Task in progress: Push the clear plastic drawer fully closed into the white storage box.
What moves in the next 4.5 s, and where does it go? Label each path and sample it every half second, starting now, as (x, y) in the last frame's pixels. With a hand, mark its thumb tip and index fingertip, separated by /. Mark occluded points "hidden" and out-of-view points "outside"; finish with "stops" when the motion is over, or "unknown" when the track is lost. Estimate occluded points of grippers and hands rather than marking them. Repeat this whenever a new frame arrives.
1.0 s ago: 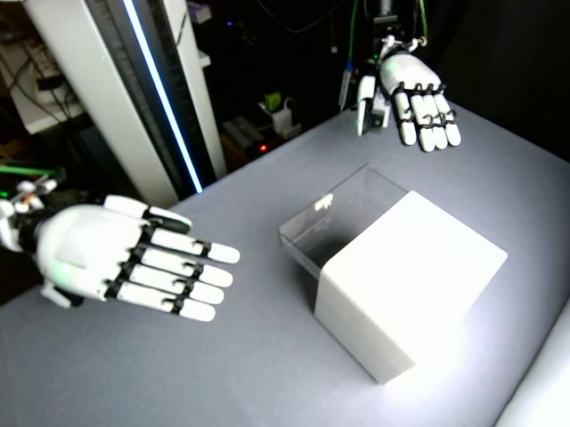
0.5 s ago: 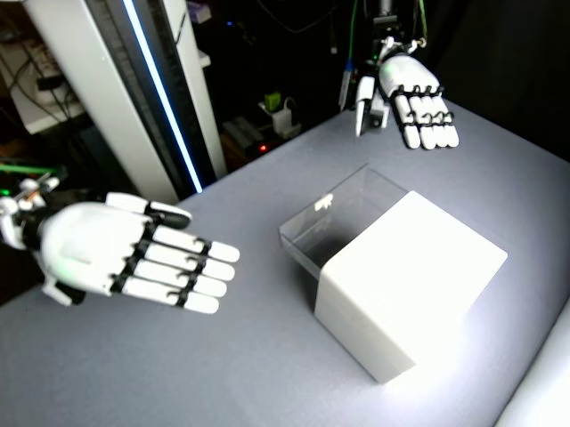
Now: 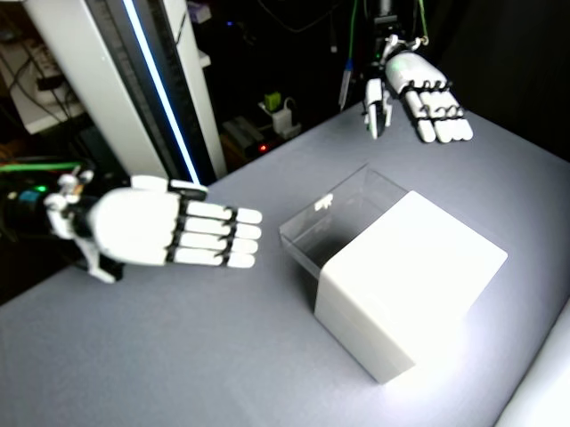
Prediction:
clear plastic drawer: (361, 242) (361, 242) (361, 242) (367, 247) (382, 259) (400, 274) (406, 280) stops
left robot hand: (207, 190)/(260, 217) (239, 166)/(296, 177) (258, 163)/(317, 170) (265, 168)/(325, 174) (272, 180)/(336, 187) (282, 194)/(351, 205) (277, 183)/(344, 191) (244, 186)/(301, 201) (201, 209)/(241, 241) (175, 222)/(205, 264)
right robot hand: (375, 137)/(429, 141) (389, 135)/(440, 132) (393, 134)/(442, 130) (393, 132)/(445, 126) (392, 131)/(447, 125) (394, 131)/(448, 125) (395, 130)/(449, 122) (391, 125)/(450, 115) (384, 117)/(452, 105) (379, 113)/(452, 100)

